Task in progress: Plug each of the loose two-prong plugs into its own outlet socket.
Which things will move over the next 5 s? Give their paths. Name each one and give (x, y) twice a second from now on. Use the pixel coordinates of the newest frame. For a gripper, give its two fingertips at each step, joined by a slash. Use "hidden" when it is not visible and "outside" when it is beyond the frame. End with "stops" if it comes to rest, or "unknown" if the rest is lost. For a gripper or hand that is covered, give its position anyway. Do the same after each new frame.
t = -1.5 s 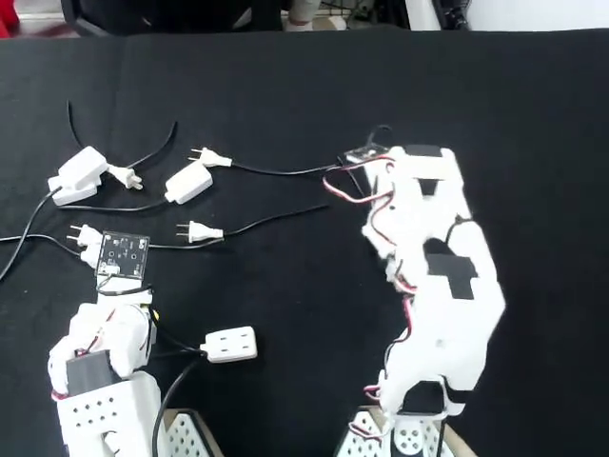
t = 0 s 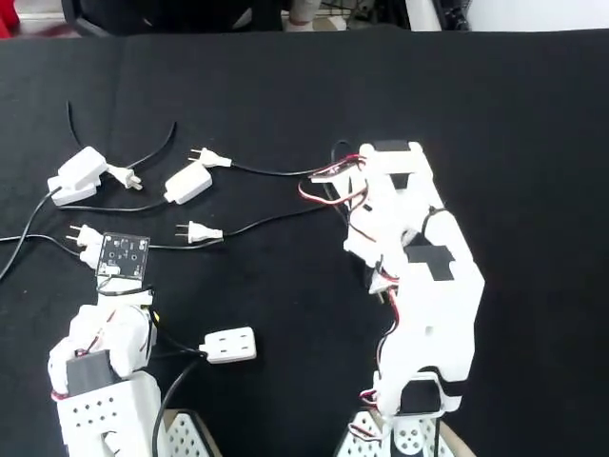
white two-prong plug with black cord: (382, 277) (391, 276) (400, 276) (409, 275) hidden (382, 280) (392, 279) (399, 278) (390, 277) (362, 280) (358, 283)
right gripper: (370, 284)/(392, 273) (380, 282)/(402, 274) (390, 281)/(411, 275) (400, 280)/(421, 275) (370, 287)/(392, 277) (366, 288)/(390, 277) (381, 282)/(404, 272) (388, 284)/(410, 274) (379, 285)/(401, 273) (351, 290)/(372, 277) (347, 290)/(370, 277)

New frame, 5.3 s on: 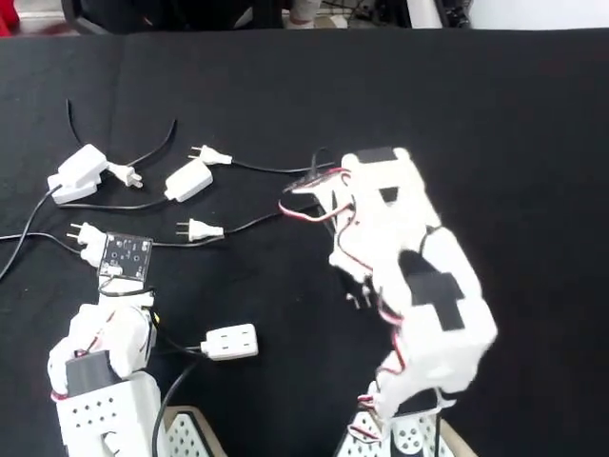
white two-prong plug with black cord: (356, 286) (356, 286) (356, 286) (356, 286) (355, 296) (354, 305) (354, 306) (355, 308) (358, 312) (370, 302) (386, 283)
right gripper: (348, 290)/(369, 278) (348, 282)/(369, 270) (346, 283)/(368, 271) (346, 288)/(368, 275) (344, 300)/(365, 287) (343, 308)/(364, 295) (344, 309)/(364, 297) (346, 311)/(365, 299) (348, 316)/(367, 303) (358, 307)/(378, 294) (375, 288)/(395, 276)

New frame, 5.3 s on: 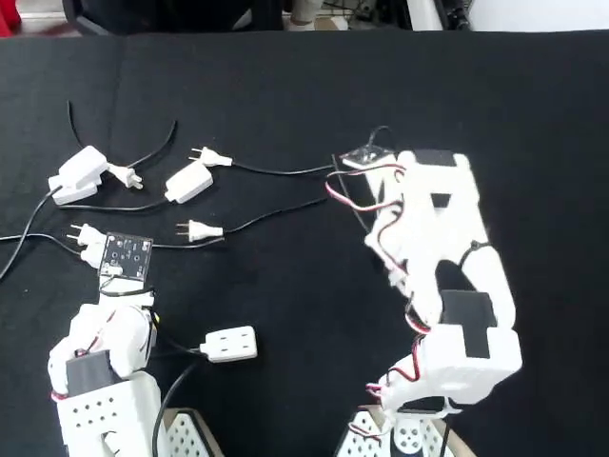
white two-prong plug with black cord: (396, 272) (369, 300) (367, 310) (382, 307) (392, 303) (396, 299) (389, 295) (383, 291) (410, 272) (401, 278) (374, 287)
right gripper: (385, 277)/(405, 266) (360, 306)/(379, 293) (358, 315)/(377, 302) (372, 310)/(392, 298) (383, 307)/(402, 295) (386, 304)/(406, 292) (379, 299)/(399, 287) (371, 295)/(392, 283) (403, 282)/(419, 268) (400, 288)/(412, 271) (373, 298)/(385, 280)

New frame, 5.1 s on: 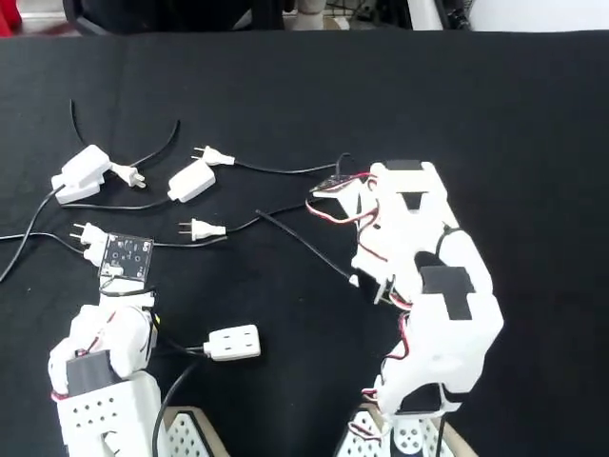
white two-prong plug with black cord: (368, 288) (370, 291) (371, 294) (372, 297) (373, 298) (375, 300) (359, 311) (365, 304) hidden (355, 228) (301, 247)
right gripper: (367, 300)/(380, 282) (368, 302)/(380, 284) (368, 304)/(381, 287) (368, 306)/(382, 289) (369, 307)/(382, 290) (370, 308)/(383, 291) (354, 318)/(367, 302) (359, 310)/(374, 295) (365, 255)/(380, 244) (349, 224)/(367, 217) (288, 243)/(307, 235)

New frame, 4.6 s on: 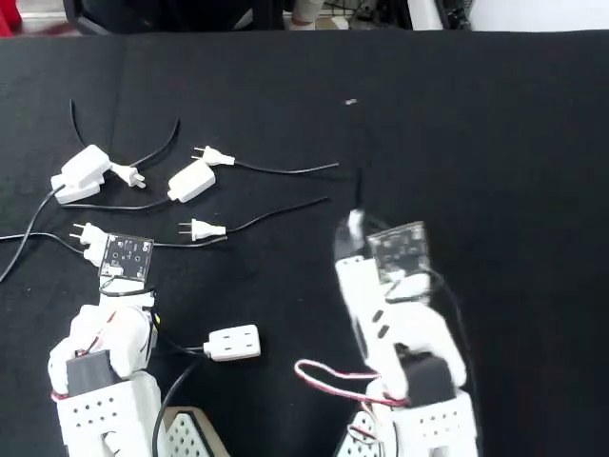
white two-prong plug with black cord: (355, 228) (287, 251) (382, 211) (409, 216) (409, 219) (409, 219) (408, 222) (405, 223) (401, 223) (370, 224) (331, 218)
white outlet socket with black cord: (233, 343) (233, 343) (233, 343) (233, 343) (233, 343) (233, 343) (232, 336) (231, 315) (242, 294) (251, 282) (252, 280)
left gripper: (119, 287)/(130, 288) (119, 287)/(130, 288) (165, 280)/(179, 298) (227, 314)/(224, 360) (218, 308)/(218, 366) (215, 308)/(229, 354) (224, 318)/(234, 349) (226, 298)/(235, 328) (231, 279)/(245, 308) (196, 233)/(229, 261) (113, 272)/(155, 282)
right gripper: (344, 224)/(364, 217) (274, 248)/(293, 239) (374, 205)/(393, 207) (402, 207)/(421, 213) (402, 209)/(420, 216) (402, 210)/(420, 217) (401, 212)/(419, 219) (397, 214)/(415, 220) (393, 215)/(412, 220) (360, 218)/(381, 218) (319, 211)/(341, 207)

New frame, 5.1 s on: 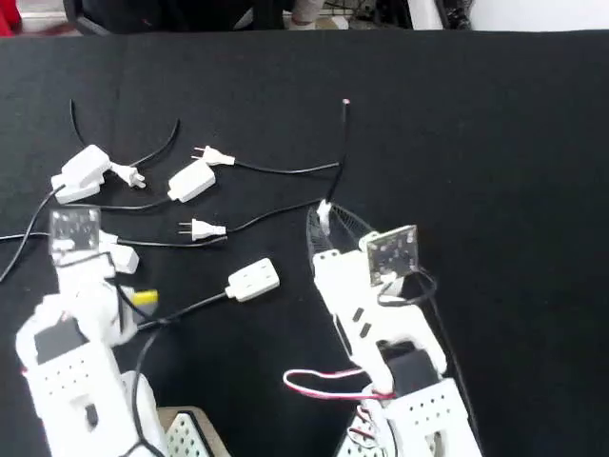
white two-prong plug with black cord: (324, 216) (298, 187) (267, 226) (266, 245) (264, 238) (265, 242) (272, 251) (282, 246) (291, 240) (296, 238) (298, 239)
white outlet socket with black cord: (252, 280) (252, 280) (252, 280) (252, 280) (252, 280) (252, 280) (256, 278) (265, 273) (274, 268) (281, 267) (287, 267)
left gripper: (95, 284)/(138, 289) (93, 289)/(139, 291) (95, 291)/(141, 294) (95, 291)/(141, 294) (98, 292)/(143, 296) (100, 292)/(146, 296) (100, 293)/(146, 297) (101, 293)/(147, 298) stops
right gripper: (311, 208)/(333, 205) (286, 185)/(308, 179) (254, 221)/(272, 210) (253, 240)/(271, 230) (251, 233)/(268, 223) (252, 237)/(271, 228) (261, 247)/(280, 240) (270, 241)/(290, 235) (280, 236)/(300, 230) (284, 233)/(304, 226) (285, 232)/(304, 225)

